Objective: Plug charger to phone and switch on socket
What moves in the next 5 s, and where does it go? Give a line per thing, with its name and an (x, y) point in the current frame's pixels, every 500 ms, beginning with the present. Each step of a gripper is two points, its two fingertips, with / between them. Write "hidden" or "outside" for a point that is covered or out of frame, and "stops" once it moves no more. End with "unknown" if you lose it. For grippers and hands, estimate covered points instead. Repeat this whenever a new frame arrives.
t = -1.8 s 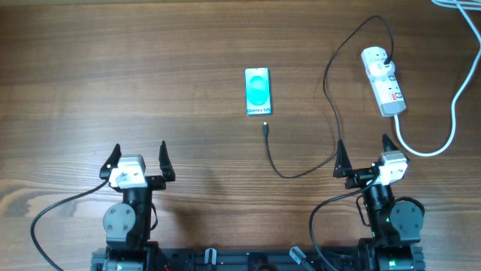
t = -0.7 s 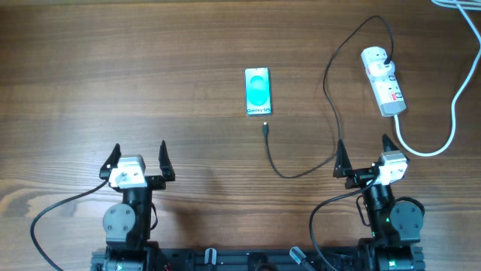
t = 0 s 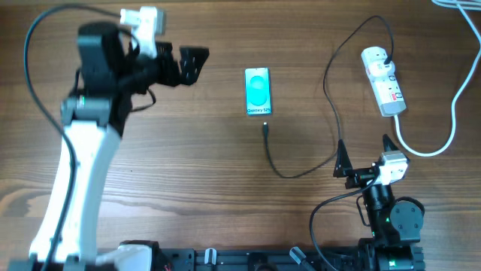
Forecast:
robot's left gripper: (172, 47)/(206, 54) (216, 58)/(254, 57) (235, 67)/(271, 60) (243, 91)/(276, 89) (244, 97)/(275, 97) (244, 98)/(274, 98) (239, 98)/(272, 99) (240, 97)/(273, 98) (244, 91)/(278, 91) (242, 97)/(274, 96) (244, 96)/(269, 96)

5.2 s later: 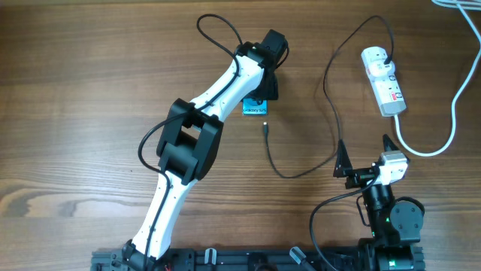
blue-screen smartphone: (255, 91) (255, 93) (259, 81) (264, 69) (265, 63) (266, 62) (266, 62) (266, 62) (266, 62) (268, 58) (271, 42)
robot's left gripper: (245, 97)/(269, 96) (244, 98)/(267, 97) (248, 88)/(270, 82) (258, 78)/(274, 63) (262, 73)/(275, 52) (265, 74)/(277, 52) (266, 75)/(279, 53) (269, 76)/(283, 55) (269, 77)/(283, 55) (266, 73)/(280, 50) (254, 56)/(259, 34)
robot's right gripper: (341, 141)/(383, 135) (341, 141)/(383, 135) (341, 141)/(383, 135) (356, 128)/(401, 108) (270, 77)/(301, 81) (265, 65)/(286, 69) (266, 66)/(282, 70) (273, 64)/(284, 68) (276, 66)/(279, 67) (281, 64)/(282, 64) (267, 47)/(267, 48)

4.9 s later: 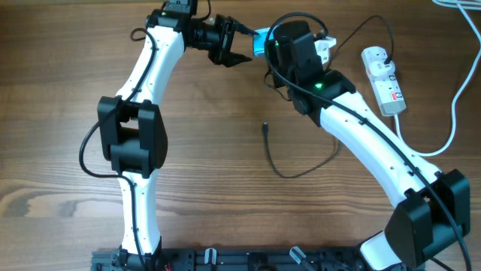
blue-screen smartphone: (274, 41) (262, 44) (255, 42) (256, 40) (256, 39) (236, 43) (211, 47) stops
robot's left gripper: (252, 57)/(258, 35) (259, 49)/(262, 34) (253, 46)/(256, 32) (249, 43)/(251, 31) (250, 38)/(251, 36) (230, 33)/(230, 33) (207, 44)/(208, 44) stops
robot's right gripper: (273, 45)/(273, 46) (261, 48)/(261, 49) (256, 46)/(256, 47) (257, 43)/(257, 44) (255, 40)/(255, 46) (265, 22)/(283, 54) (262, 132)/(289, 128) (262, 132)/(272, 128) (263, 137)/(270, 135) (263, 137)/(269, 135) (265, 137)/(265, 137)

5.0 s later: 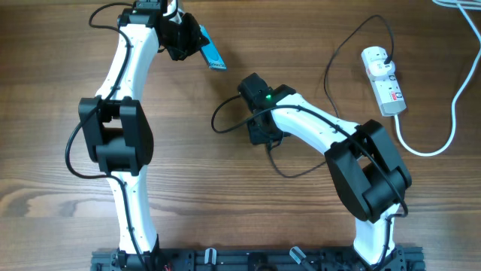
blue-screen smartphone: (211, 47) (229, 18) (241, 22) (252, 27) (258, 29) stops
black charger cable plug: hidden (251, 87) (252, 83) (253, 79) (255, 76) (255, 73) stops
robot's left gripper: (207, 43)/(208, 43) (232, 11)/(232, 11) (253, 20)/(253, 20) (262, 24)/(262, 23) stops
robot's right gripper: (265, 137)/(265, 137) (252, 97)/(253, 97) (249, 88)/(250, 88) (255, 86)/(256, 86) (254, 87)/(254, 87) (255, 84)/(256, 84) stops

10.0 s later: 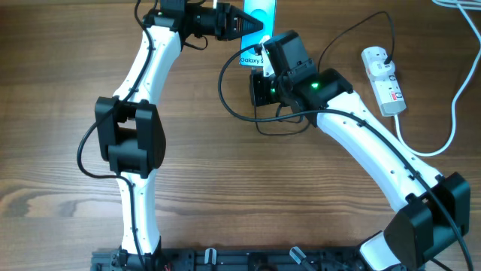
blue-screen smartphone: (258, 32) (258, 32) (257, 33) (255, 32) (255, 31) (254, 29) (253, 29) (256, 36) (253, 48) (254, 78) (255, 87)
black charger cable plug: (254, 73) (255, 72) (253, 73) (253, 72) (253, 71) (252, 70) (251, 71) (254, 78) (253, 86) (255, 110) (256, 118)
robot's left gripper: (261, 26)/(261, 26) (261, 26)/(261, 26) (261, 28)/(261, 28) (259, 26)/(259, 26) (259, 26)/(259, 26) (258, 24)/(258, 24) (256, 22)/(256, 22) (263, 29)/(263, 29) (253, 41)/(253, 41) (260, 83)/(260, 83) (260, 93)/(261, 93)
robot's right gripper: (255, 84)/(255, 84) (255, 83)/(255, 83) (254, 83)/(255, 83) (253, 81)/(254, 81) (254, 80)/(254, 80) (253, 77)/(253, 77) (252, 74)/(252, 73) (256, 42)/(262, 40) (296, 48)/(330, 54) (319, 56)/(355, 67) (318, 56)/(355, 68)

